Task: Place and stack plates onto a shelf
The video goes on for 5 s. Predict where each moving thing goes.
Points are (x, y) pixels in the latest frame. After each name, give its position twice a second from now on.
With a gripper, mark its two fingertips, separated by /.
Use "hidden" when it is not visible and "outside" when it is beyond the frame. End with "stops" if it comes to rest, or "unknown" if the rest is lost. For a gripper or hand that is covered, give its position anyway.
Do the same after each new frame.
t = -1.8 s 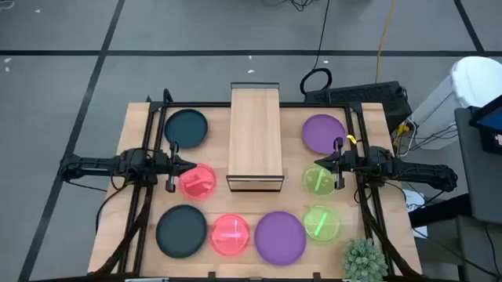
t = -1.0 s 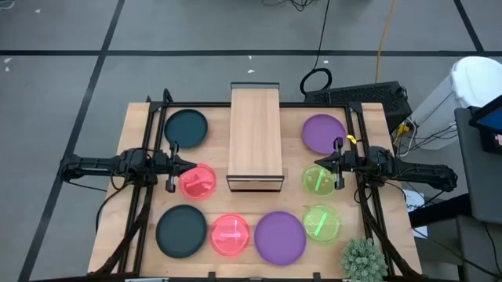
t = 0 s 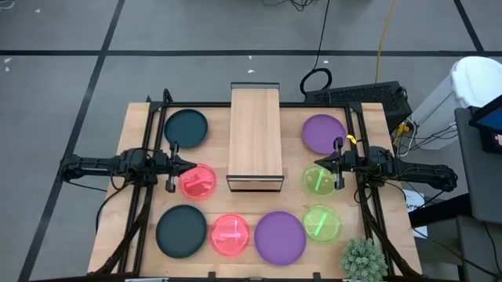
robot's right gripper: (314, 164)/(314, 164) (314, 164)/(314, 164) (314, 164)/(314, 164) (314, 164)/(314, 164) (314, 164)/(314, 164) (315, 162)/(315, 162) (328, 142)/(328, 142) (325, 118)/(325, 118) (309, 114)/(309, 114) (302, 124)/(302, 124) (306, 128)/(306, 128)

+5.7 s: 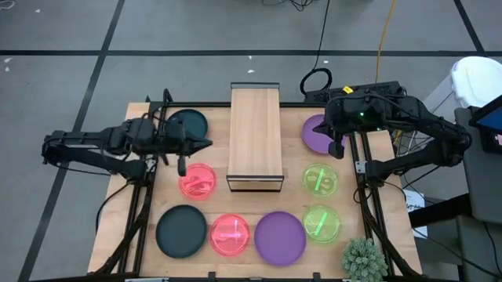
robot's left gripper: (215, 143)/(215, 143) (243, 142)/(243, 142) (247, 139)/(248, 139) (245, 134)/(245, 134) (237, 142)/(237, 142) stops
robot's right gripper: (313, 130)/(313, 130) (315, 140)/(315, 140) (314, 148)/(315, 148) (307, 151)/(309, 145) (309, 148)/(313, 142) (306, 145)/(310, 139) (312, 152)/(315, 146) stops

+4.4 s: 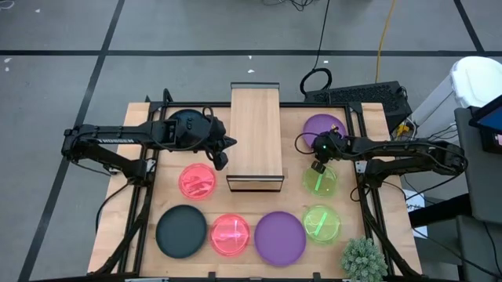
purple plate: (325, 133) (325, 133) (321, 130) (319, 117) (315, 114) (302, 105) (285, 102) (268, 103) (258, 102) (254, 105) (254, 106)
robot's left gripper: (236, 142)/(236, 142) (236, 142)/(236, 142) (236, 141)/(236, 141) (235, 138)/(235, 138) (235, 138)/(235, 138) (235, 138)/(235, 138) (230, 144)/(230, 144) (219, 147)/(219, 147) (215, 144)/(215, 144) stops
robot's right gripper: (314, 152)/(316, 148) (315, 151)/(315, 150) (310, 141)/(310, 141) (306, 133)/(306, 133) (306, 134)/(306, 134) (300, 128)/(300, 128) (280, 128)/(280, 128) (267, 128)/(267, 128) (256, 125)/(256, 125) stops

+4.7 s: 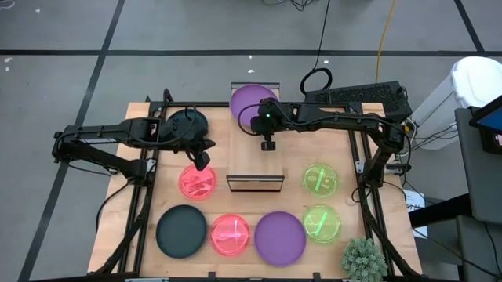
robot's right gripper: (254, 127)/(254, 127) (253, 127)/(253, 127) (254, 126)/(254, 125) (250, 128)/(250, 126) (250, 127)/(250, 127) (251, 125)/(252, 122) (252, 124)/(252, 120) (253, 129)/(254, 126) (253, 128)/(254, 126) (254, 127)/(254, 124) (270, 132)/(271, 129)

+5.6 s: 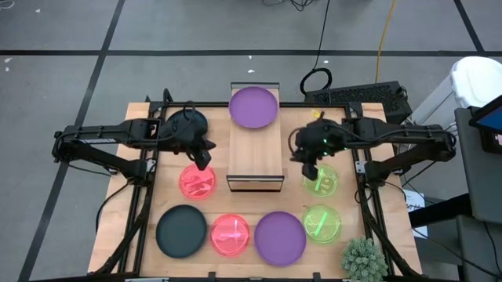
translucent green plate: (319, 180) (319, 180) (319, 180) (319, 180) (319, 180) (319, 179) (316, 177) (311, 175) (307, 176) (305, 177) (303, 178)
robot's left gripper: (216, 147)/(216, 147) (215, 172)/(215, 172) (215, 192)/(215, 192) (220, 188)/(220, 188) (220, 185)/(220, 185) stops
robot's right gripper: (291, 161)/(292, 158) (304, 192)/(303, 189) (311, 199)/(312, 196) (305, 197)/(306, 191) (305, 194)/(307, 188) (307, 194)/(307, 189) (307, 192)/(307, 191) (306, 192)/(306, 192) (305, 191)/(305, 191) stops

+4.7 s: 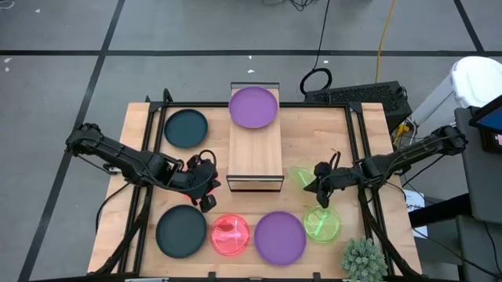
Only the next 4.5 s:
translucent green plate: (304, 178) (303, 178) (302, 174) (305, 157) (294, 146) (280, 147) (268, 158) (265, 161) stops
robot's left gripper: (220, 184)/(220, 184) (221, 183)/(221, 183) (221, 179)/(221, 179) (222, 175)/(222, 175) (223, 173)/(223, 173) (243, 165)/(245, 170) (249, 154)/(250, 164) (248, 160)/(246, 170) (243, 163)/(240, 171) (248, 166)/(247, 172)
robot's right gripper: (304, 188)/(304, 188) (303, 184)/(303, 184) (306, 180)/(306, 180) (310, 164)/(310, 164) (297, 150)/(297, 150) (282, 159)/(282, 159) (274, 166)/(274, 166) (270, 171)/(270, 171) stops

